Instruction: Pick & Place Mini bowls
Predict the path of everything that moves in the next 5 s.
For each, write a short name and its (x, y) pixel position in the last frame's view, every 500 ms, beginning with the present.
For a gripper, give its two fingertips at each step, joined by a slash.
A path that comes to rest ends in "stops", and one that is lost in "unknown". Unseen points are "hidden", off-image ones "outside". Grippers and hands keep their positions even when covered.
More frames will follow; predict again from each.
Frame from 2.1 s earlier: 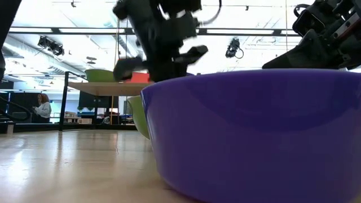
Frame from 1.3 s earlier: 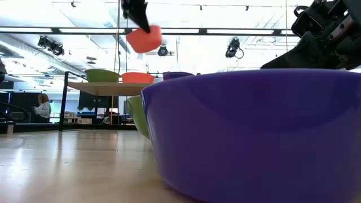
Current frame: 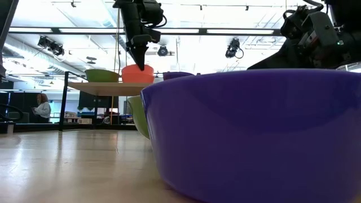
green bowl: (167, 118) (167, 118) (167, 118) (167, 118) (167, 118) (167, 118) (167, 118) (171, 118) (168, 106) (148, 50) (124, 45)
robot's left gripper: (142, 70)/(142, 69) (143, 67)/(144, 66) (150, 58)/(150, 58) (165, 27)/(165, 27) (161, 40)/(158, 39) (152, 81)/(125, 79) (150, 101)/(136, 104) (152, 112)/(142, 115) (151, 111)/(149, 112) (146, 45)/(146, 45) (120, 29)/(120, 29)

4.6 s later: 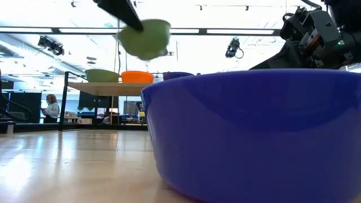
green bowl: (144, 39) (119, 47) (104, 55) (103, 60) (103, 66) (103, 71) stops
robot's left gripper: (142, 29)/(142, 29) (114, 35)/(114, 35) (109, 53)/(110, 53) (111, 55)/(111, 55) (108, 66)/(109, 66) (111, 67)/(112, 67) (111, 67)/(112, 67) (110, 67)/(113, 67) (109, 57)/(111, 57) (110, 66)/(110, 66) (112, 60)/(112, 60)

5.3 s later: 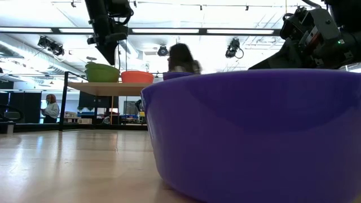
purple plastic bowl: (259, 135) (259, 135) (259, 135) (259, 135) (259, 135) (259, 135) (259, 136) (248, 133) (204, 98) (181, 20) (187, 46)
robot's left gripper: (113, 64)/(113, 64) (112, 60)/(112, 60) (102, 66)/(102, 66) (99, 50)/(99, 50) (122, 46)/(122, 46) (129, 54)/(129, 54) (133, 57)/(133, 57) (126, 48)/(126, 48) (126, 46)/(126, 46) (126, 49)/(126, 49) (135, 58)/(135, 58)
robot's right gripper: (249, 71)/(249, 72) (249, 72)/(249, 73) (250, 73)/(249, 74) (250, 73)/(249, 74) (251, 65)/(251, 66) outside outside (333, 117)/(272, 116) (235, 54)/(234, 54) (181, 13)/(181, 13) (184, 44)/(184, 44)

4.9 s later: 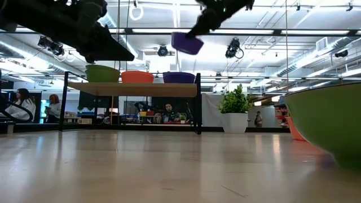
purple plastic bowl: (187, 43) (184, 58) (181, 70) (180, 73) (179, 76) stops
orange plastic bowl: (310, 128) (310, 128) (310, 128) (310, 128) (310, 128) (310, 128) (310, 128) (310, 128) (311, 128) (286, 123) (241, 96)
robot's left gripper: (133, 57)/(134, 57) (135, 59)/(135, 59) (135, 59)/(135, 59) (135, 59)/(135, 59) (135, 59)/(135, 59) (133, 56)/(133, 55) (128, 50)/(128, 50) (133, 58)/(133, 58) (135, 61)/(135, 61) (136, 60)/(136, 60) (183, 45)/(182, 44)
robot's right gripper: (184, 36)/(184, 36) (179, 62)/(179, 62) (180, 64)/(180, 64) (180, 64)/(180, 64) (181, 50)/(181, 51) (218, 31)/(216, 33) (320, 35)/(319, 35) (308, 104)/(308, 105) (300, 121)/(302, 121) (295, 124)/(294, 124) (247, 77)/(247, 77)

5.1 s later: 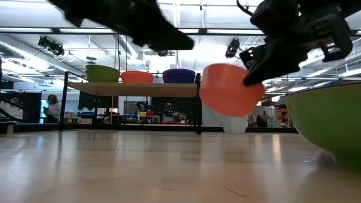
orange plastic bowl: (232, 90) (212, 101) (208, 101) (198, 104) (181, 78) (161, 29) (141, 58) (136, 68) (136, 74) stops
robot's left gripper: (193, 46)/(192, 44) (201, 75)/(195, 74) (194, 86)/(191, 86) (186, 88)/(186, 88) (177, 86)/(177, 86) (167, 18)/(167, 18) (149, 51)/(149, 50) (146, 63)/(147, 62) (146, 71)/(148, 70) (144, 40)/(146, 35) (156, 32)/(155, 26)
robot's right gripper: (246, 83)/(245, 83) (229, 100)/(228, 100) (227, 99)/(227, 99) (216, 84)/(212, 83) (261, 19)/(242, 32) (287, 45)/(277, 54) (289, 39)/(280, 47) (290, 39)/(280, 47) (290, 34)/(281, 43) (296, 38)/(284, 50) outside

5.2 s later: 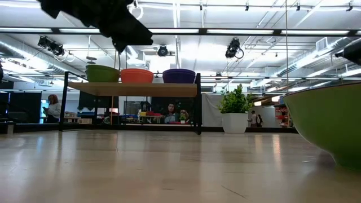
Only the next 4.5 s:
purple plastic bowl: hidden hidden (261, 56) (202, 34) (183, 53) (181, 67) (180, 70) (179, 74) stops
robot's left gripper: (152, 41)/(151, 35) (145, 41)/(144, 34) (151, 77)/(150, 73) (160, 101)/(161, 99) (160, 102)/(160, 101) (160, 102)/(160, 101) (160, 102)/(160, 101) (160, 101)/(161, 100) (164, 94)/(164, 92) (239, 35)/(234, 28)
robot's right gripper: outside outside (327, 73)/(326, 73) (195, 22)/(195, 22) (180, 52)/(180, 52) (184, 63)/(183, 63) (184, 61)/(183, 60) (201, 20)/(200, 22) (230, 52)/(230, 53) (265, 75)/(265, 75)

